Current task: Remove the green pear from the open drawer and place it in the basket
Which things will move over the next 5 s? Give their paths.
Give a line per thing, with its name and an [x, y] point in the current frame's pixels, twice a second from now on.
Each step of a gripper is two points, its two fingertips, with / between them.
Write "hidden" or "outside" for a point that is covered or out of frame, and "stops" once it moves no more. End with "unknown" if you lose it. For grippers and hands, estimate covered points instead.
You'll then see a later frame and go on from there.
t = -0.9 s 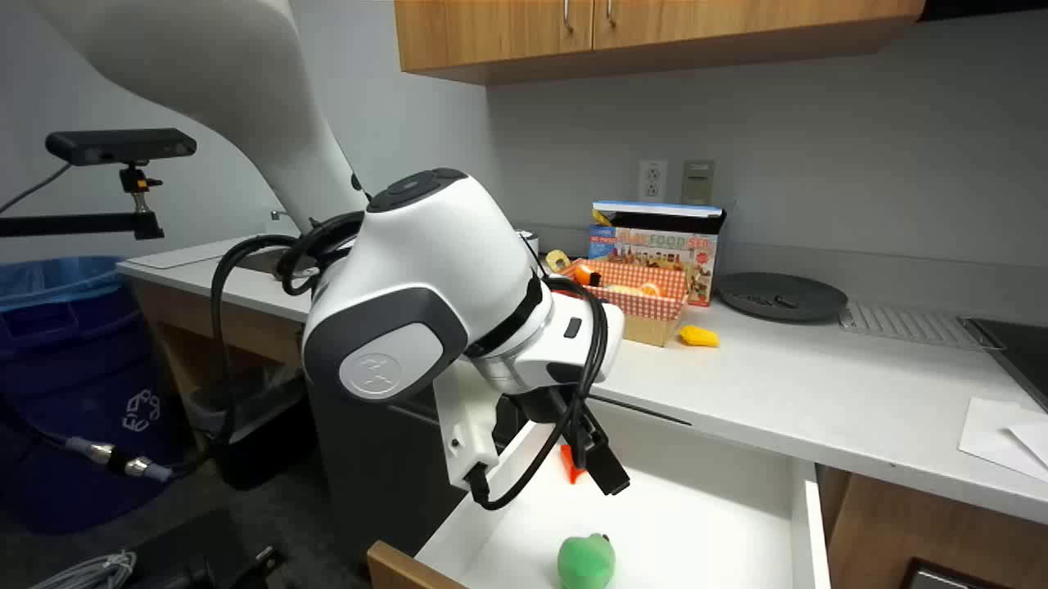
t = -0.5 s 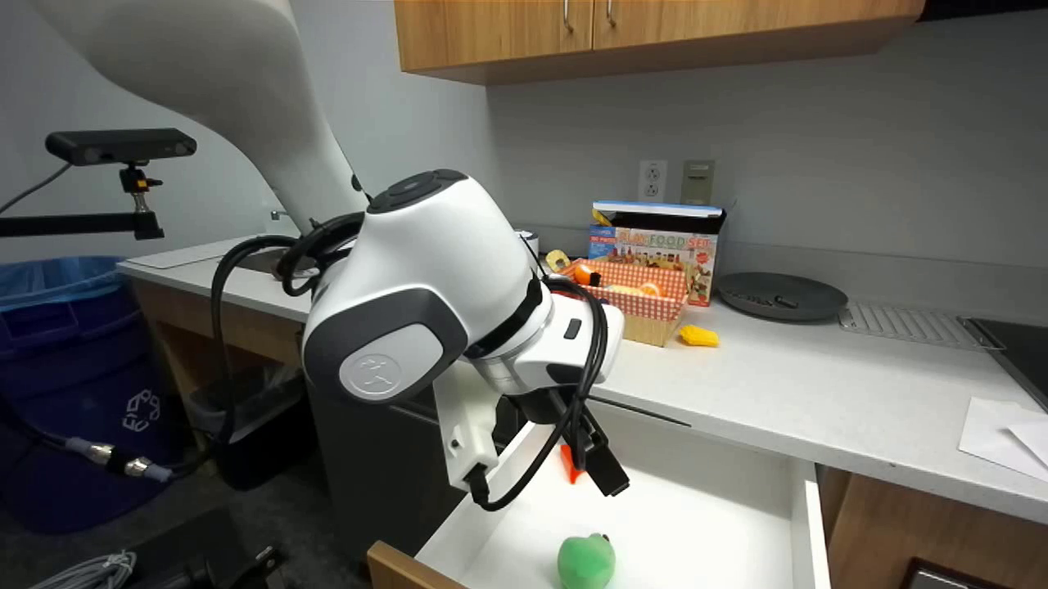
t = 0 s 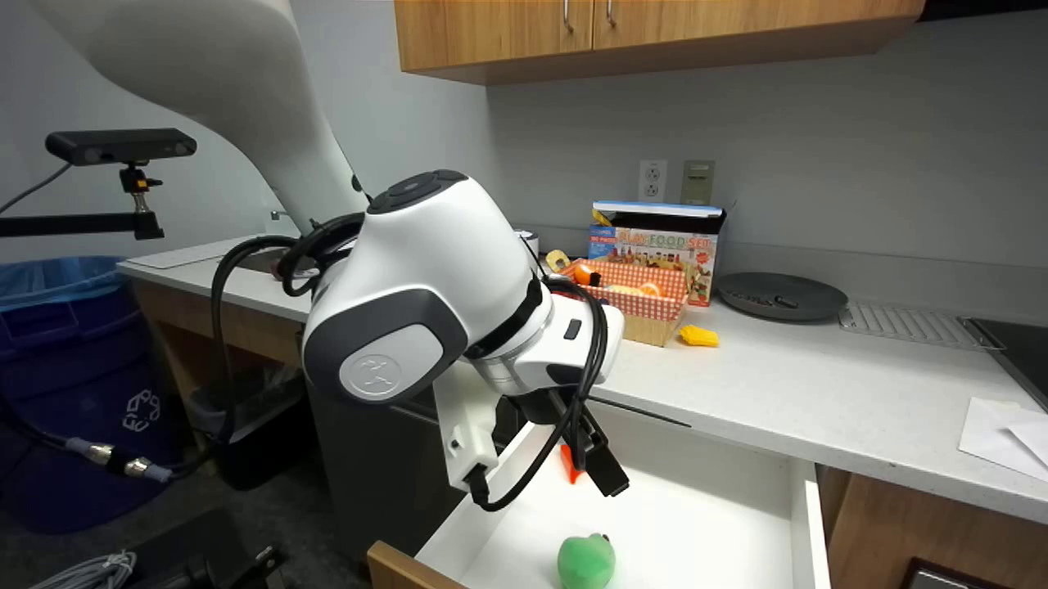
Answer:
green plush pear: [586, 563] [586, 563] [586, 563] [586, 563] [586, 563] [586, 563] [586, 563] [589, 566] [599, 515] [608, 376] [608, 255]
gripper: [616, 484]/[581, 428] [616, 484]/[581, 428] [603, 542]/[568, 479] [596, 557]/[561, 494] [601, 544]/[564, 484] [633, 535]/[592, 480] outside/[584, 532] outside/[584, 553] [612, 524]/[601, 511] [618, 381]/[607, 375] [615, 253]/[604, 251]

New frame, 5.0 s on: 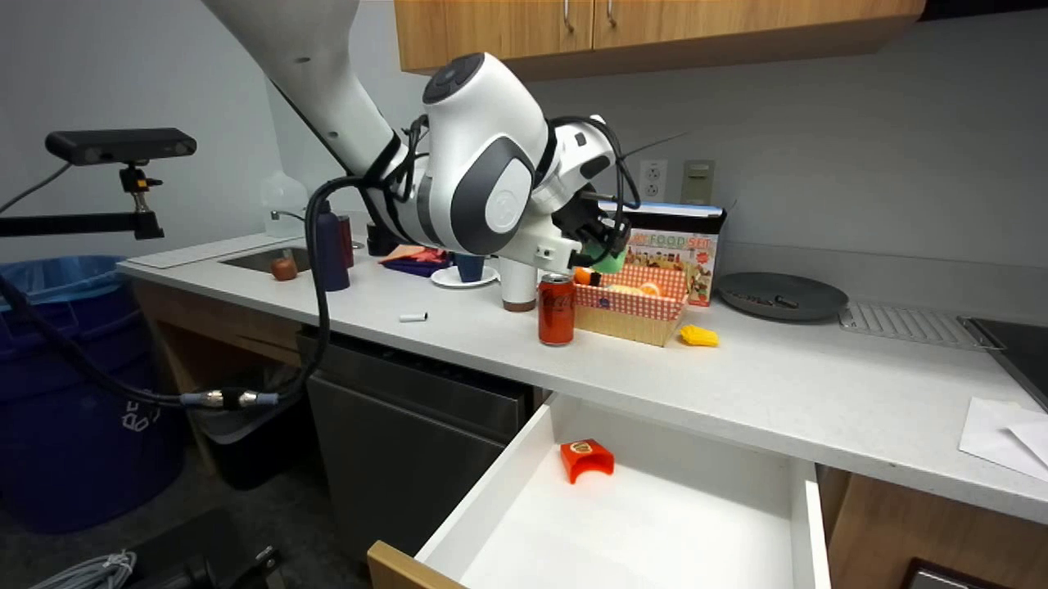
green plush pear: [608, 255] [617, 243] [624, 252] [627, 290] stops
gripper: [615, 253]/[604, 251] [605, 221]/[594, 219] [645, 240]/[632, 236] [655, 253]/[619, 237] [650, 227]/[608, 211] [636, 206]/[590, 197] [609, 239]/[561, 230] [577, 255]/[529, 246] stops

